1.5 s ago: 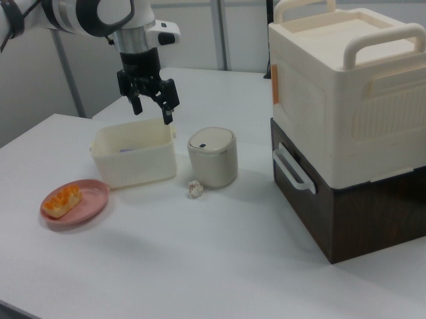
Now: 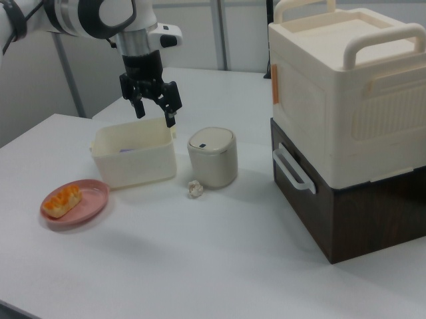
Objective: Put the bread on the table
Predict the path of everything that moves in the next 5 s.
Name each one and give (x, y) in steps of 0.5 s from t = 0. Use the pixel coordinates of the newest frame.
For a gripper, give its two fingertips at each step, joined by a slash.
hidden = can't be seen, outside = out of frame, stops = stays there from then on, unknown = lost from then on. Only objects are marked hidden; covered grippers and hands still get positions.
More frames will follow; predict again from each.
bread loaf: (62, 201) (62, 201) (62, 201) (62, 201) (62, 201) (62, 201) (62, 201) (62, 201) (64, 201) (66, 201) (67, 192)
gripper: (171, 126)/(144, 118) (174, 129)/(146, 123) (173, 131)/(145, 125) (170, 137)/(142, 132) (131, 161)/(104, 157) (94, 178)/(73, 173) (75, 184)/(57, 178) (67, 195)/(51, 189) (67, 203)/(51, 197) (72, 205)/(63, 203) (79, 199)/(75, 200)

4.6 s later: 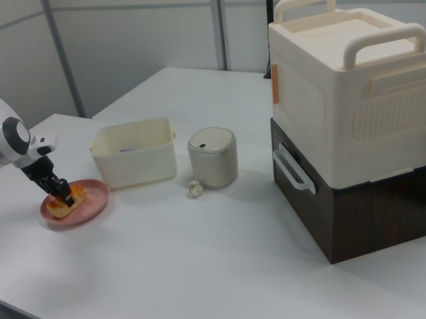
bread loaf: (67, 201) (68, 190) (94, 193) (137, 207) (143, 217) (148, 228) stops
gripper: (72, 204)/(66, 203) (75, 197)/(72, 197) (100, 187)/(97, 188) (141, 209)/(138, 210) (144, 221)/(137, 222) (154, 205)/(126, 212) (165, 175)/(138, 178) (181, 139)/(154, 137) (185, 129)/(159, 118) (183, 129)/(159, 117) (172, 124)/(148, 113)

